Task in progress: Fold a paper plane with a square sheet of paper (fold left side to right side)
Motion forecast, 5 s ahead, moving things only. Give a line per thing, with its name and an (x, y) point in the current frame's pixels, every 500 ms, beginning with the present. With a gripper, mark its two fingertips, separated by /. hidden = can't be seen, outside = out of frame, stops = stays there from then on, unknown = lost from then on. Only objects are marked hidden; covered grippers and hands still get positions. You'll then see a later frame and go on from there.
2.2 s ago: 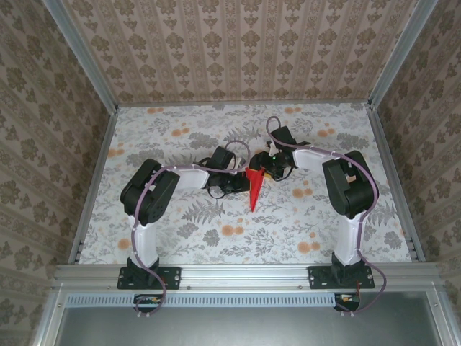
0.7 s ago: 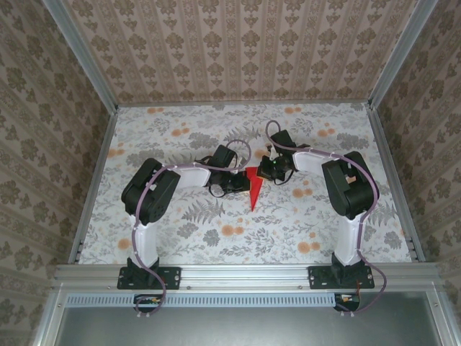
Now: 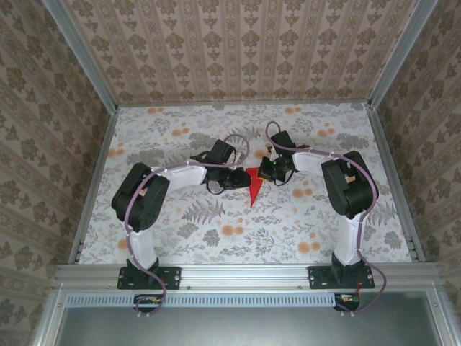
robot's left gripper: (246, 186)/(250, 185) (257, 189)/(261, 188) (257, 198)/(261, 197) (257, 202)/(261, 202) (258, 205)/(261, 205) stops
robot's right gripper: (259, 178)/(260, 178) (259, 178)/(260, 178) (259, 178)/(260, 178) (259, 178)/(259, 178) (259, 178)/(259, 178) (261, 172)/(261, 173) (258, 183)/(258, 183) (258, 187)/(258, 187) (259, 185)/(259, 185) (260, 180)/(260, 180) (266, 165)/(266, 165)

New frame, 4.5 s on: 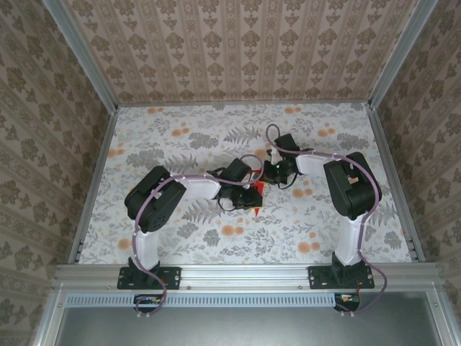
robot's left gripper: (259, 207)/(261, 207) (259, 207)/(261, 207) (260, 209)/(262, 208) (260, 209)/(262, 208) (260, 208)/(263, 208) (260, 209)/(263, 209) (260, 214)/(263, 213) (260, 215)/(263, 214) (258, 217)/(260, 216) (257, 220)/(260, 220) (257, 212)/(260, 211)
robot's right gripper: (260, 180)/(260, 180) (266, 165)/(266, 165) (272, 164)/(272, 164) (260, 180)/(260, 180) (258, 187)/(259, 188) stops

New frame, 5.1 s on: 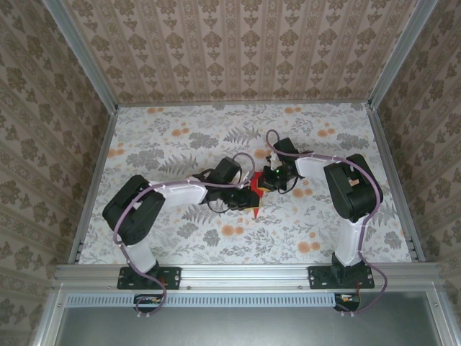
red paper plane: (257, 188) (257, 188) (257, 188) (259, 183) (259, 184) (256, 175) (274, 187) (273, 187) (272, 187) (266, 172) (263, 162)
robot's left gripper: (257, 207)/(260, 207) (260, 215)/(263, 214) (259, 219)/(262, 218) (245, 194)/(251, 192) (216, 180)/(225, 177) (211, 181)/(221, 178) (210, 181)/(220, 179) (208, 181)/(220, 177) (206, 180)/(219, 176) (201, 175)/(222, 172) (197, 174)/(219, 172)
robot's right gripper: (259, 188)/(259, 188) (259, 188)/(259, 188) (259, 188)/(259, 188) (261, 169)/(267, 171) (259, 187)/(270, 189) (260, 185)/(260, 185) (280, 197)/(287, 199) (271, 200)/(281, 201) (269, 201)/(275, 201) (263, 180)/(263, 180) (261, 170)/(263, 170)

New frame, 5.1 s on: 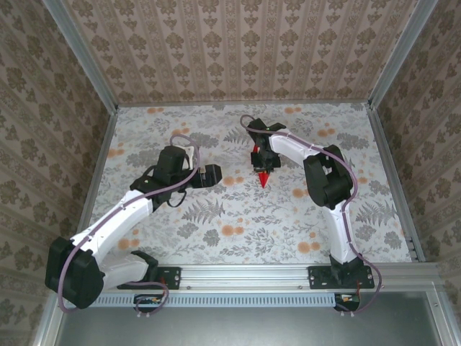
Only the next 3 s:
robot's left gripper: (197, 174)/(219, 172) (195, 176)/(215, 172) (172, 169)/(191, 160) (140, 171)/(165, 166) (136, 181)/(161, 178) (144, 166)/(169, 167) (143, 162)/(167, 163)
robot's right gripper: (261, 171)/(264, 171) (260, 173)/(267, 172) (270, 161)/(290, 160) (314, 168)/(341, 171) (310, 163)/(336, 164) (308, 160)/(333, 160) (307, 160)/(332, 160)

